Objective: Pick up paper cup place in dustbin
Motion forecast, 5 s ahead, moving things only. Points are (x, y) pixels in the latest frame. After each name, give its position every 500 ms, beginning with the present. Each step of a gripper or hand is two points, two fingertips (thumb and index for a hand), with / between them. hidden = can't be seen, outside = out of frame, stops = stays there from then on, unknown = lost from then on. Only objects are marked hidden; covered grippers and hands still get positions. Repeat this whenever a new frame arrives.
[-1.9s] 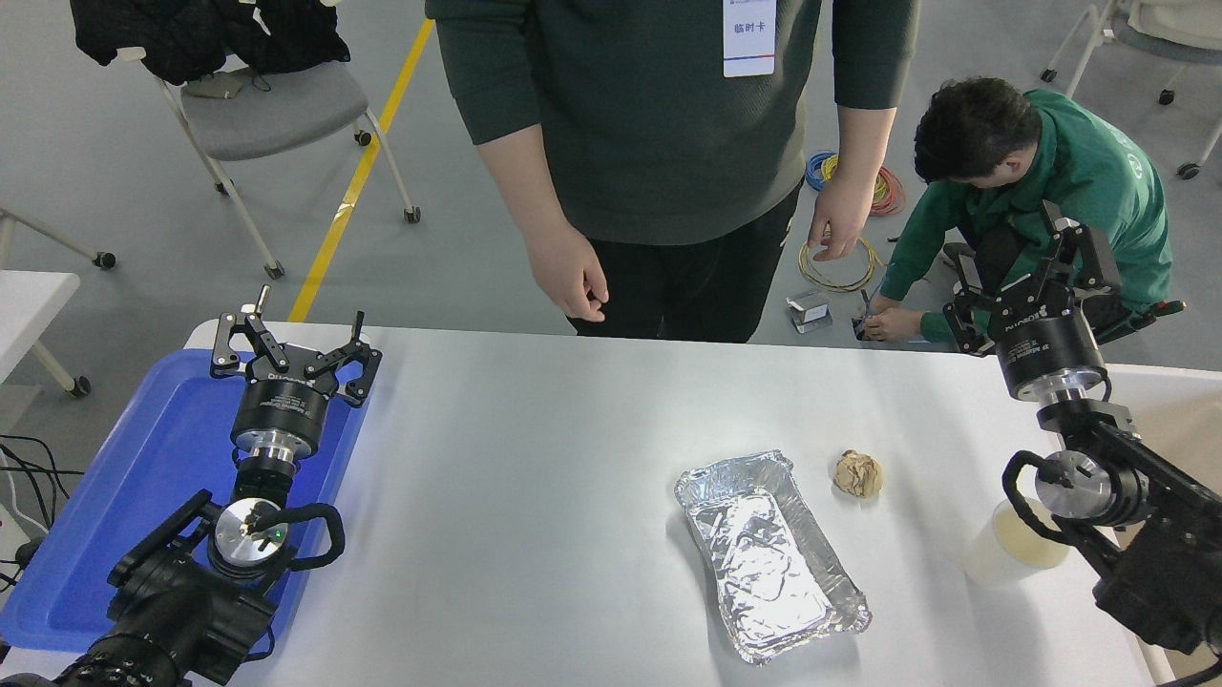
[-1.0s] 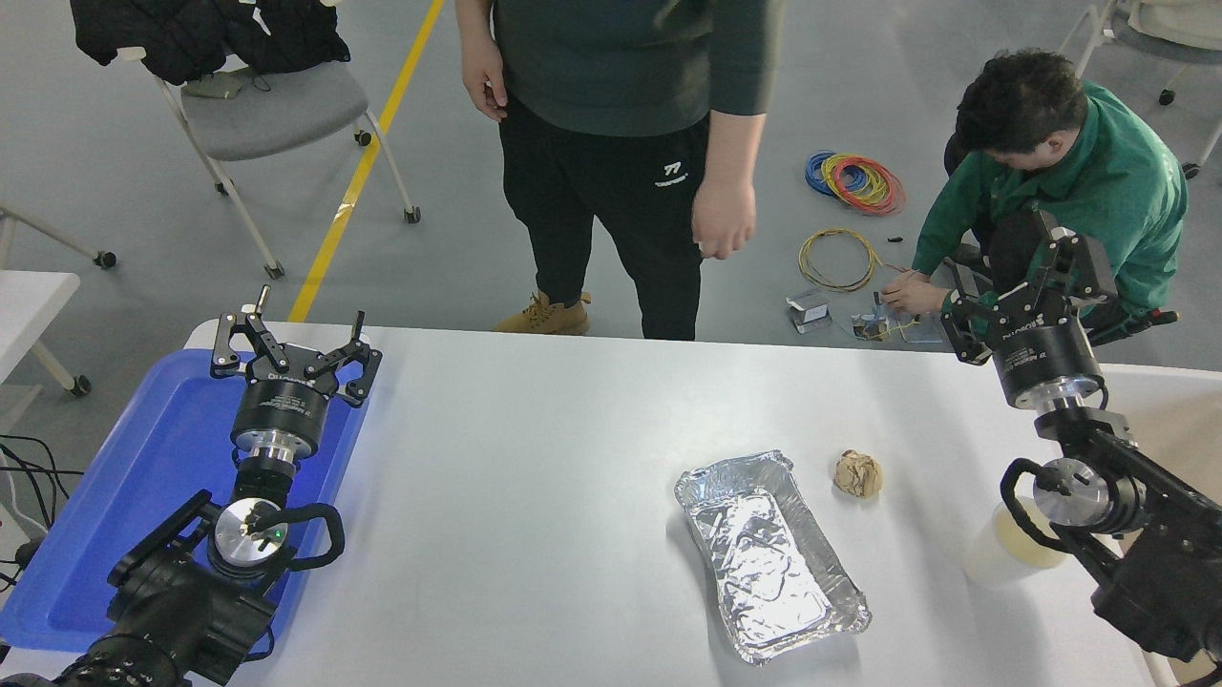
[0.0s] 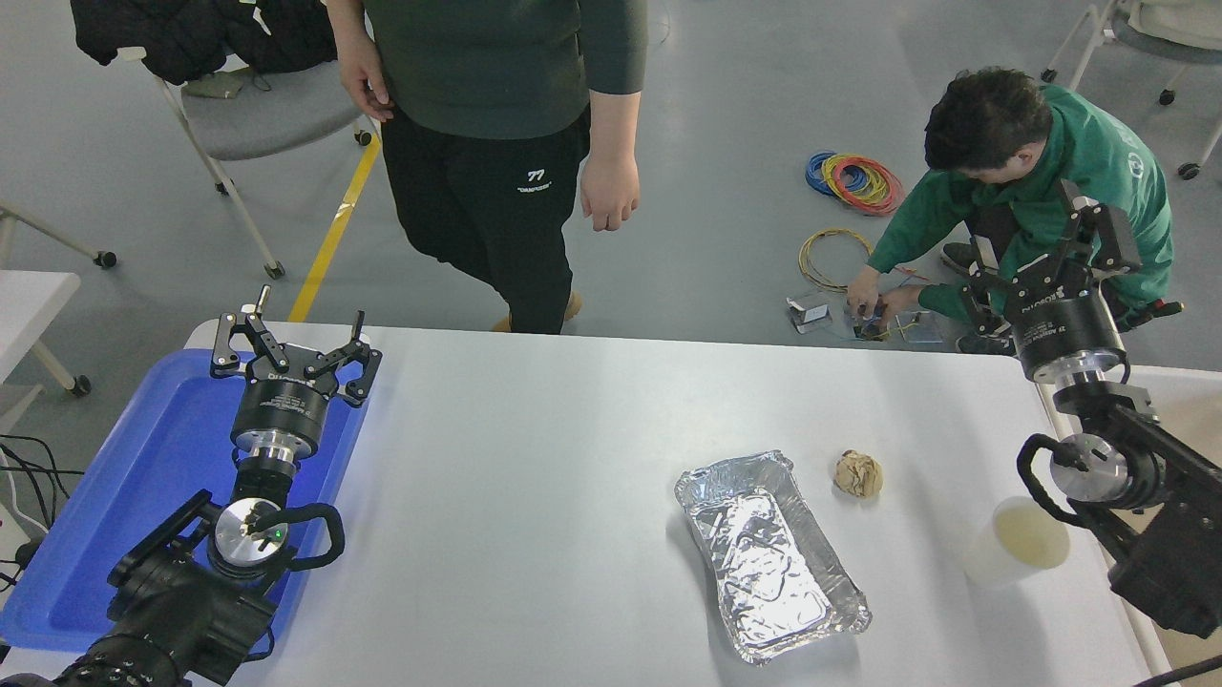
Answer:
standing person's left hand: (388, 101)/(386, 120) (310, 145)/(303, 160) (237, 102)/(235, 117) outside (294, 94)/(296, 107) (296, 3)/(300, 14) (281, 0)/(296, 17) (273, 2)/(292, 23) (277, 10)/(296, 31) stops
standing person's right hand: (586, 210)/(596, 229) (488, 197)/(496, 218) outside outside (498, 8)/(504, 19) outside outside outside outside outside outside
crouching person's left hand: (865, 307)/(853, 313) (867, 305)/(855, 311) (879, 305)/(869, 311) (871, 309)/(859, 315) (861, 313)/(850, 319) (878, 304)/(867, 309) (878, 307)/(867, 313) (869, 309)/(858, 315) (890, 303)/(878, 307) stops
crouching person's right hand: (884, 302)/(880, 317) (861, 317)/(859, 330) (864, 319)/(863, 333) (865, 324)/(865, 340) (867, 321)/(869, 334) (863, 319)/(865, 332) (863, 322)/(865, 336) (857, 322)/(857, 336) (861, 322)/(863, 336) stops
robot's right gripper: (1056, 183)/(978, 236) (1085, 134)/(1038, 205) (1040, 167)/(1070, 223) (1023, 196)/(1093, 228) (1049, 196)/(1148, 212) (1037, 266)/(1141, 276) (968, 353)/(1065, 356) (942, 399)/(1036, 398) (989, 450)/(1082, 453) (1021, 496)/(1111, 503) (1039, 523)/(1127, 531)

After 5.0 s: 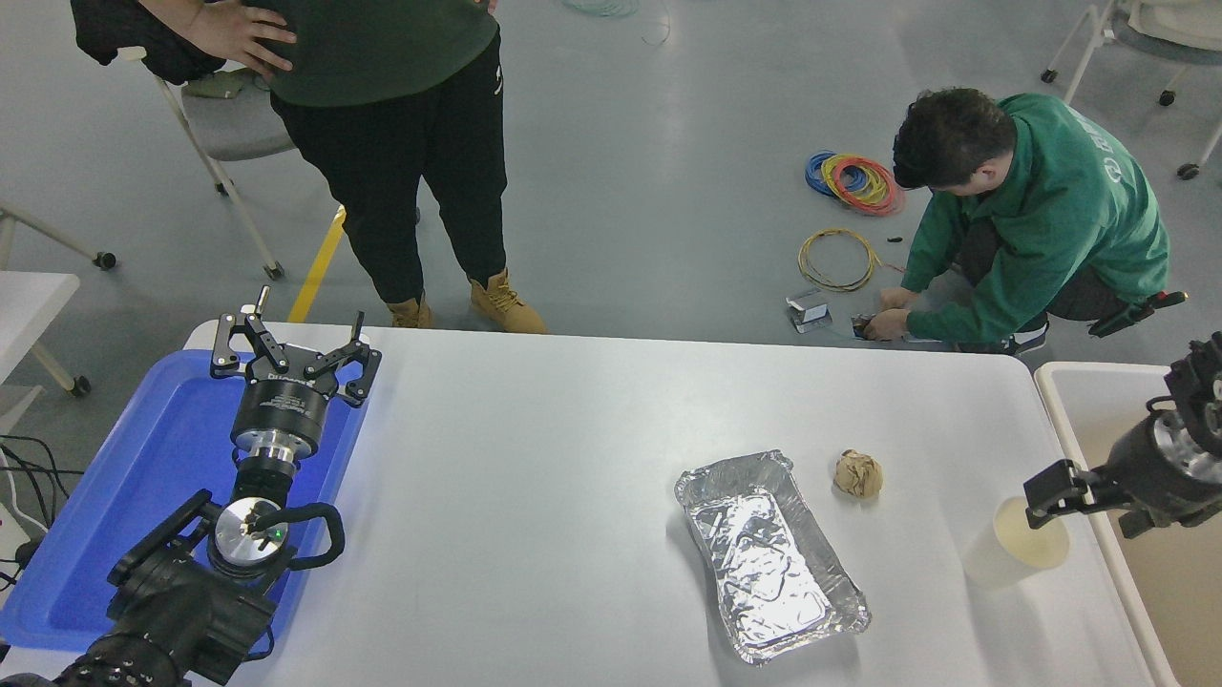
white paper cup: (1014, 544) (1014, 544) (1018, 540) (1032, 532) (1048, 465) (1079, 369) (1140, 272) (1150, 252) (1188, 267) (1211, 275) hidden
crouching person's left hand: (894, 305)/(882, 307) (880, 305)/(869, 311) (879, 306)/(867, 311) (872, 316)/(860, 321) (873, 322)/(862, 327) (886, 332)/(874, 336) (884, 332)/(872, 336) (876, 322)/(865, 326) stops
crouching person's right hand: (867, 322)/(869, 336) (867, 321)/(869, 334) (866, 322)/(867, 334) (883, 326)/(879, 337) (911, 334)/(905, 342) (931, 339)/(925, 347) (904, 330)/(897, 340) (865, 323)/(867, 336) (883, 330)/(883, 343) (894, 334)/(892, 347) (893, 334)/(891, 345)
robot's right gripper: (1039, 524)/(1127, 531) (1043, 544)/(1123, 550) (1069, 551)/(1069, 551) (1065, 550)/(1065, 550) (1072, 479)/(1072, 479) (1116, 361)/(1116, 361) (1179, 282)/(1179, 282) (1195, 259)/(1195, 259) outside outside outside

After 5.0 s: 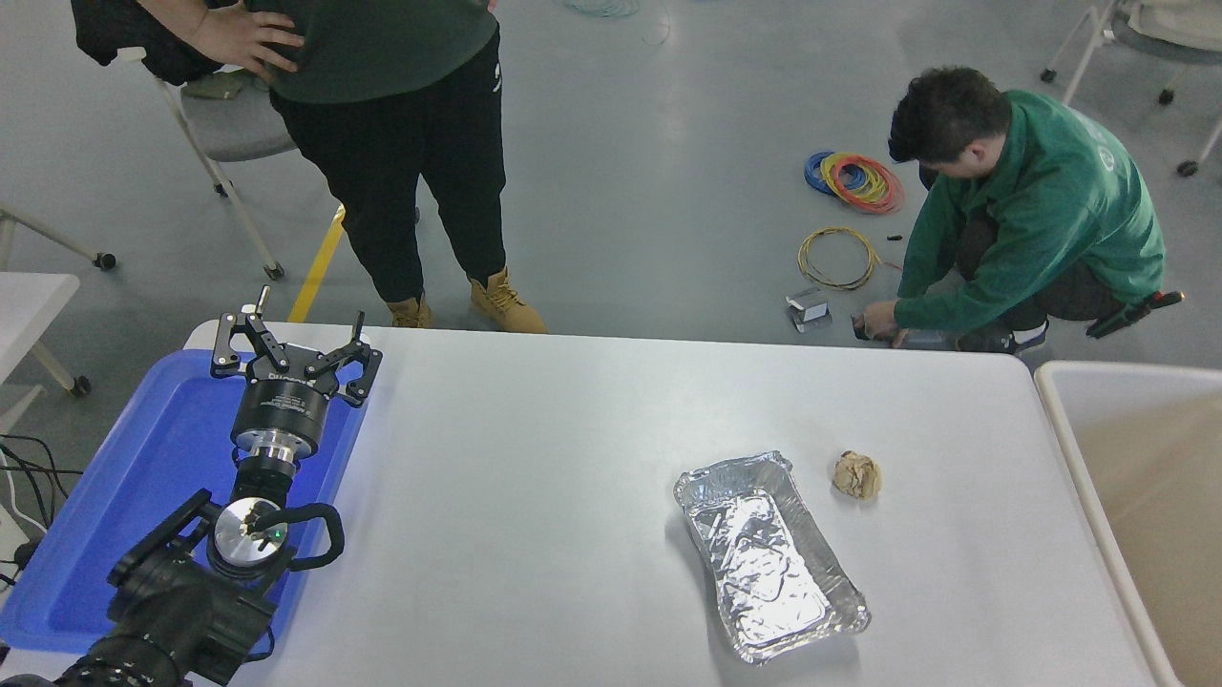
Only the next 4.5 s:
crouching person's right hand: (894, 334)/(892, 345) (873, 326)/(873, 338) (893, 334)/(891, 345) (881, 329)/(879, 341) (884, 333)/(883, 344) (891, 336)/(889, 347) (873, 330)/(871, 340) (867, 328)/(866, 338) stops
robot's right gripper: outside outside outside outside (1217, 493)/outside (1203, 353)/outside (1133, 240)/outside (997, 208)/(1088, 220) (942, 301)/(1037, 301) unknown

